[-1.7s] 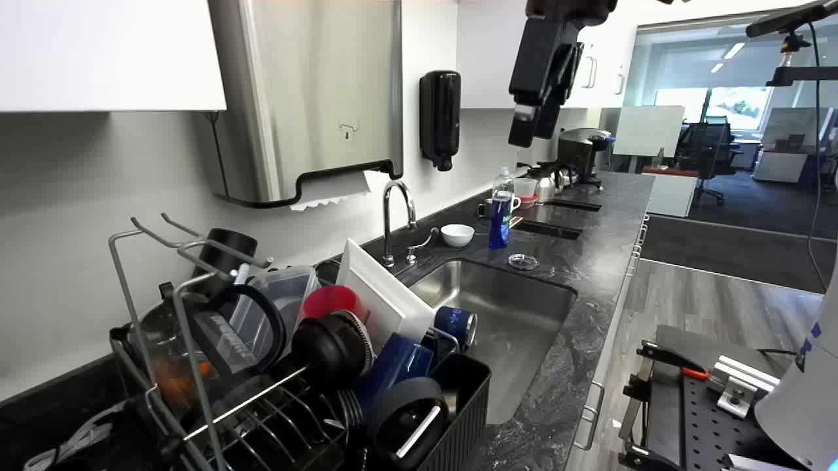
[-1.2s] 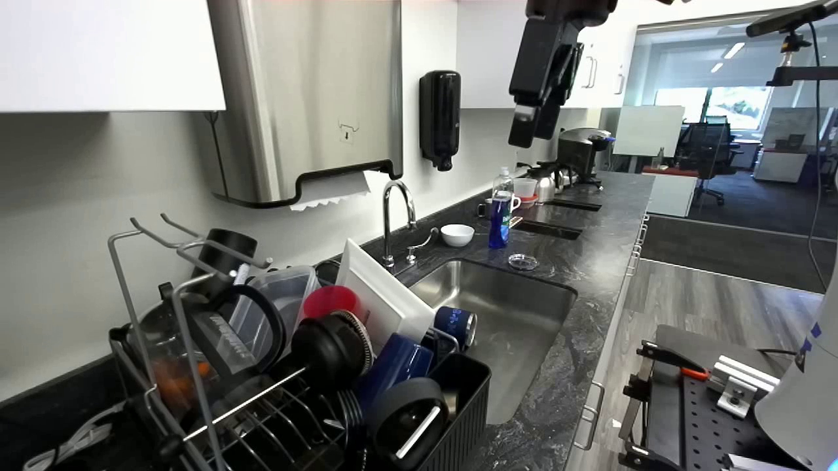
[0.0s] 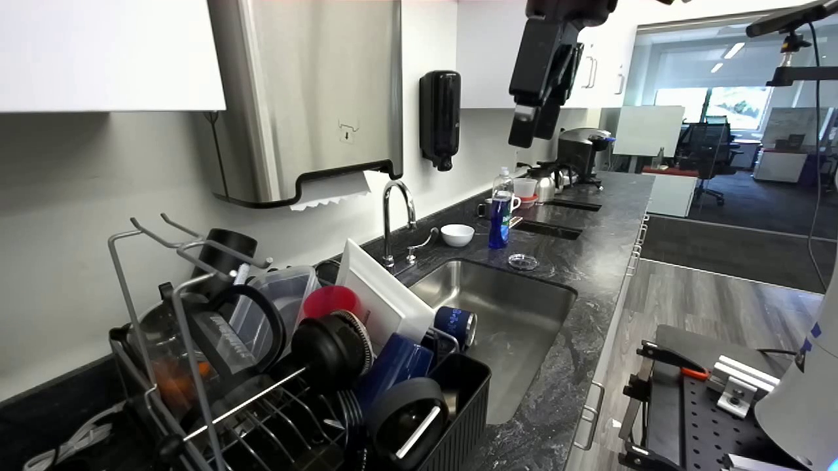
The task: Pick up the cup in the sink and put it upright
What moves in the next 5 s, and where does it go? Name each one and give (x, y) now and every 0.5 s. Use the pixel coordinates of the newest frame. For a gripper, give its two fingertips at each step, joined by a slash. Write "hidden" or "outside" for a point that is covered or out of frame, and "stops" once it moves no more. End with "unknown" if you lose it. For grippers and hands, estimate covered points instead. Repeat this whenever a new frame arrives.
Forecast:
gripper: (538, 136)/(519, 145) (538, 136)/(519, 145) (536, 136)/(518, 144) (511, 171)/(493, 181) (514, 200)/(493, 211) (520, 229)/(494, 233) (517, 252)/(491, 256) (520, 260)/(509, 281) (519, 243)/(521, 272) (516, 239)/(518, 269) (503, 242)/(516, 273)

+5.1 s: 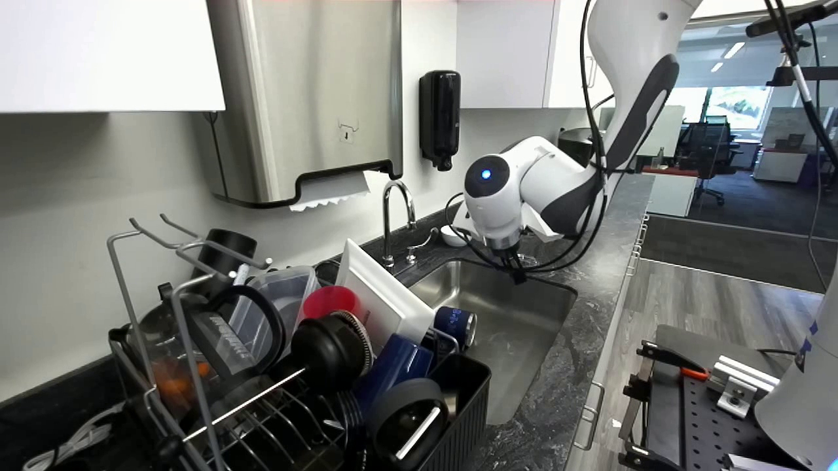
gripper: (498, 248)/(514, 278) (472, 255)/(494, 281) (467, 275)/(490, 300) (464, 290)/(487, 314) (464, 300)/(489, 324) (457, 303)/(481, 327) (460, 307)/(485, 329) (456, 308)/(477, 329) (455, 315)/(465, 325) (453, 313)/(459, 320) (467, 307)/(470, 311)

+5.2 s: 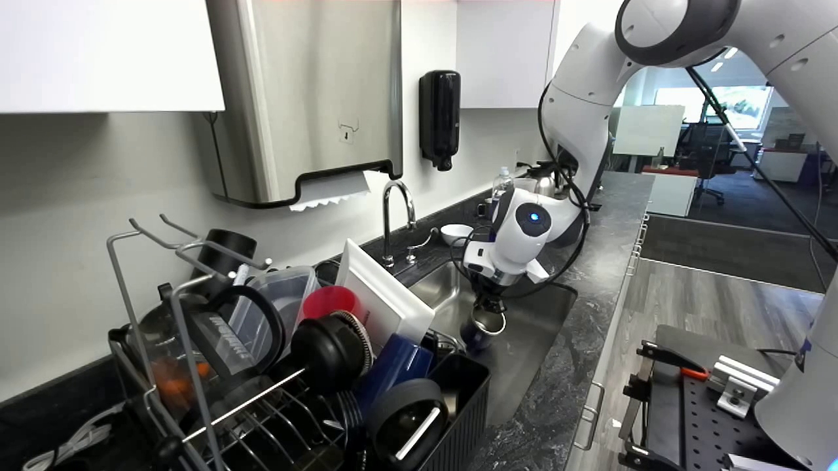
dark blue mug: (481, 328) (497, 334) (507, 336) (509, 340) (502, 329) (497, 326) (493, 331) (483, 336) stops
gripper: (477, 307)/(478, 309) (491, 311)/(492, 313) (497, 313)/(499, 315) (497, 317)/(499, 318) (490, 305)/(491, 306) (489, 306)/(490, 307) (489, 308)/(489, 309) (478, 312)/(479, 313) (474, 310)/(478, 316) (473, 290)/(482, 307) (490, 262)/(498, 284)

